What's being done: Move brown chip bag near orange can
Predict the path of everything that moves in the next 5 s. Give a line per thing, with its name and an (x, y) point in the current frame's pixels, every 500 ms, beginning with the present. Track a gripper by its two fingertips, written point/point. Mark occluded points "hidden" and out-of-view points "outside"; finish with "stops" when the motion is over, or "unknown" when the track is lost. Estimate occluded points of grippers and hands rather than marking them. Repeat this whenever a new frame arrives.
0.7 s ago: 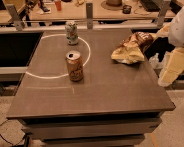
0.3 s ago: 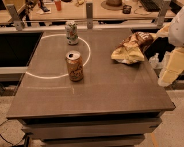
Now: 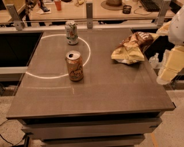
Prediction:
brown chip bag: (134, 47) (134, 47) (134, 47) (134, 47) (134, 47) (134, 47) (134, 47) (133, 48) (131, 47) (128, 46) (122, 47)
robot gripper with yellow fingers: (161, 82)/(162, 67) (159, 75)/(162, 63) (155, 67)/(159, 57) (151, 58)/(156, 51) (144, 54)/(148, 47) (137, 53)/(141, 47) (131, 56)/(136, 50) (129, 59)/(133, 53) (128, 58)/(132, 53) (128, 56)/(131, 52) (126, 53)/(128, 50)

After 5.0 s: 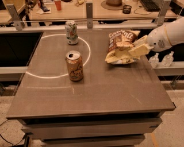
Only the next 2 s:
brown chip bag: (122, 47) (114, 48) (108, 51) (102, 56) (97, 62)
robot gripper with yellow fingers: (126, 53)/(128, 50) (120, 53)/(122, 50) (115, 55)/(116, 51) (111, 59)/(112, 54) (107, 65)/(107, 59)

